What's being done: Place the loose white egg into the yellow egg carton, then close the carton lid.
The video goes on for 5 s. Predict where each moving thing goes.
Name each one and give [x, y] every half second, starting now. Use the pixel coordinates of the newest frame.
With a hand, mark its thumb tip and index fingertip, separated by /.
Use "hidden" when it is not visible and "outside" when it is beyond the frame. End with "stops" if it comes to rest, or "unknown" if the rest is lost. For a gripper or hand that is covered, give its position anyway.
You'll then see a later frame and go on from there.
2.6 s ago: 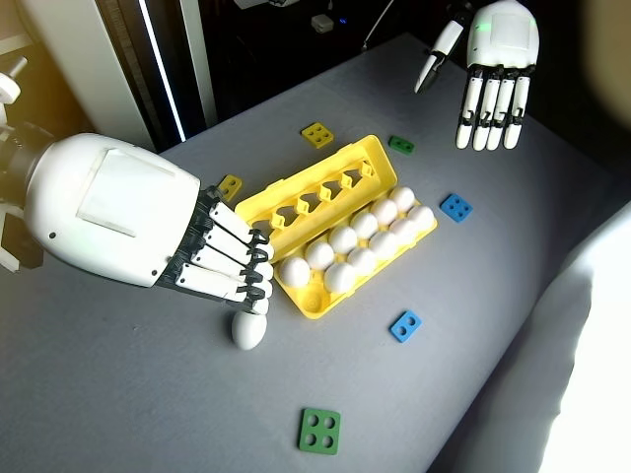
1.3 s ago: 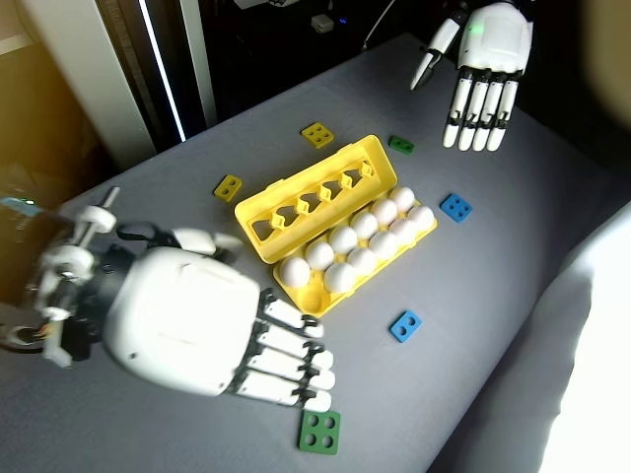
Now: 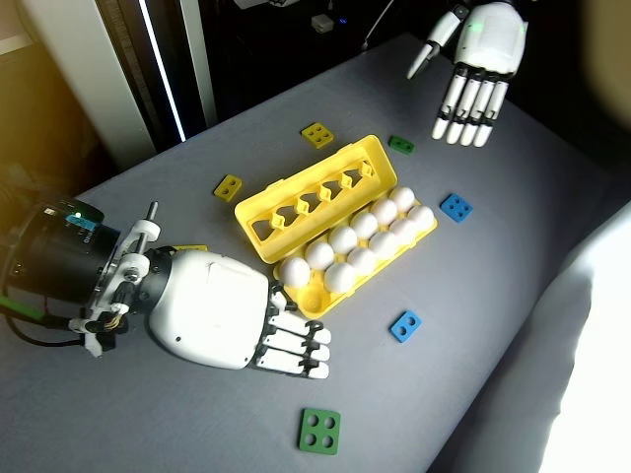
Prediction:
left robot hand: [242, 303]/[279, 312] [235, 315]/[271, 321] [235, 319]/[271, 323] [234, 320]/[269, 324] [233, 321]/[265, 325] [233, 321]/[264, 325] [233, 321]/[263, 325] [233, 324]/[264, 329] [269, 305]/[302, 306] [305, 286]/[338, 283] [302, 289]/[335, 284]
right robot hand: [408, 79]/[436, 138] [400, 50]/[421, 115] [395, 54]/[413, 118] [387, 57]/[402, 120] [379, 59]/[391, 123] [376, 65]/[389, 128] [375, 69]/[388, 131] stops

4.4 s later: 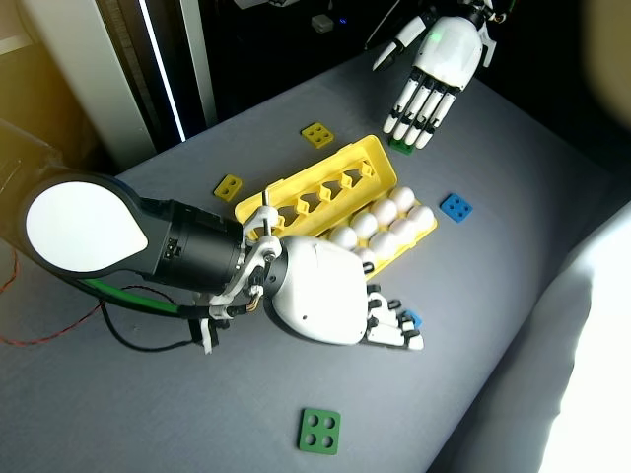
left robot hand: [306, 286]/[339, 283] [303, 288]/[335, 284] [300, 290]/[333, 285] [299, 291]/[332, 286] [299, 291]/[334, 286] [300, 289]/[339, 285] [300, 287]/[343, 283] [266, 273]/[321, 293] [209, 253]/[280, 310] [151, 232]/[239, 328] [119, 236]/[204, 346]
right robot hand: [374, 70]/[385, 132] [372, 70]/[385, 133] [372, 70]/[385, 133] [373, 71]/[385, 133] [373, 71]/[385, 133] [373, 71]/[385, 133] [373, 71]/[385, 132] [372, 72]/[385, 134] [370, 73]/[384, 136] [368, 74]/[383, 138] [355, 69]/[368, 137]

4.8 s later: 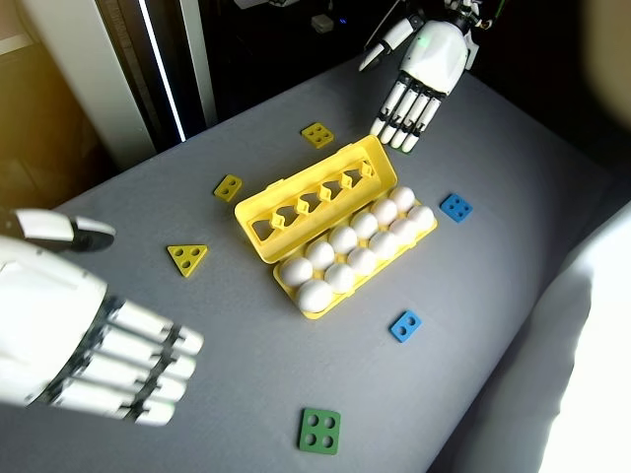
yellow egg carton lid: [317, 198] [317, 198] [317, 198] [317, 198] [317, 198] [319, 195] [337, 200] [359, 242] stops
left robot hand: [115, 236]/[202, 345] [124, 237]/[208, 348] [124, 237]/[210, 349] [123, 240]/[211, 346] [124, 238]/[211, 345] [125, 236]/[214, 341] [126, 233]/[216, 338] [132, 231]/[217, 335] [131, 231]/[216, 334] [130, 230]/[215, 333] [130, 223]/[216, 325]
right robot hand: [360, 70]/[373, 137] [348, 68]/[361, 138] [337, 68]/[349, 141] [327, 71]/[337, 142] [329, 79]/[341, 147] [335, 81]/[353, 145] [349, 87]/[370, 155] [356, 101]/[378, 171] [366, 95]/[391, 167] [381, 66]/[408, 138] [395, 41]/[422, 107]

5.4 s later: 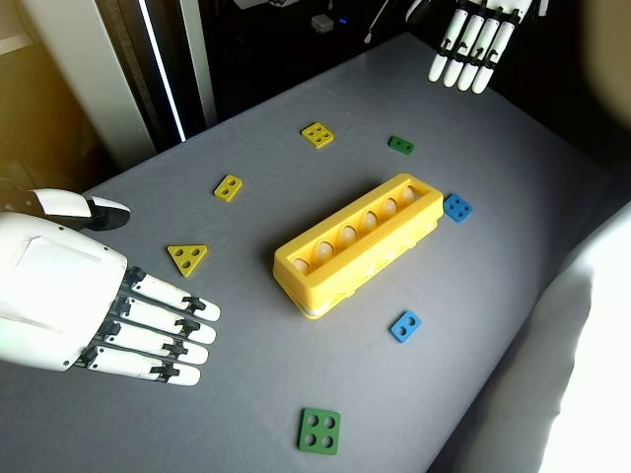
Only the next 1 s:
right robot hand: [407, 22]/[432, 81] [398, 44]/[421, 102] [403, 48]/[431, 105]

